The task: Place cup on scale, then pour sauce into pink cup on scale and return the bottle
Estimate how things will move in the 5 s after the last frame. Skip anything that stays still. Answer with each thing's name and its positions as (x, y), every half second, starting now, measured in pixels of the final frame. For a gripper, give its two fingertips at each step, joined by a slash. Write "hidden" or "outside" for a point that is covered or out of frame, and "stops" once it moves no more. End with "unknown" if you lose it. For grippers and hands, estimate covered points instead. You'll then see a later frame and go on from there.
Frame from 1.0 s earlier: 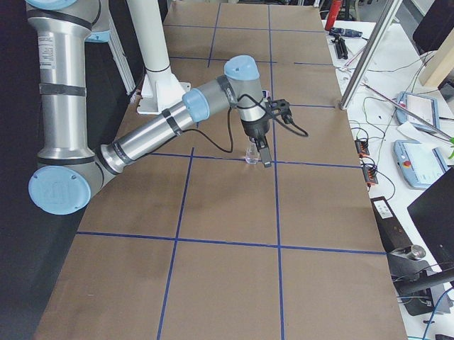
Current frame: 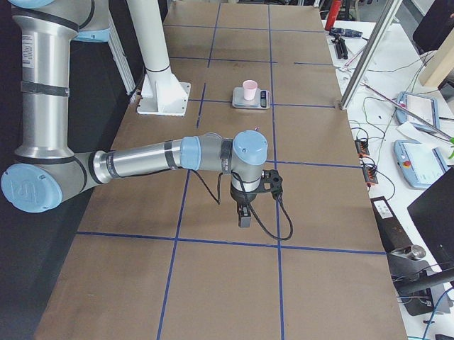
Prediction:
robot's left gripper: outside/(252, 2) outside outside outside outside outside outside outside stops
robot's right gripper: (239, 199)/(242, 223) (237, 207)/(239, 231) (241, 214)/(244, 239) (243, 215)/(245, 240) (244, 215)/(246, 240) (243, 215)/(246, 240) (244, 215)/(246, 240) (244, 215)/(246, 240) (252, 216)/(253, 241) (256, 218)/(256, 243) (257, 219)/(256, 244)

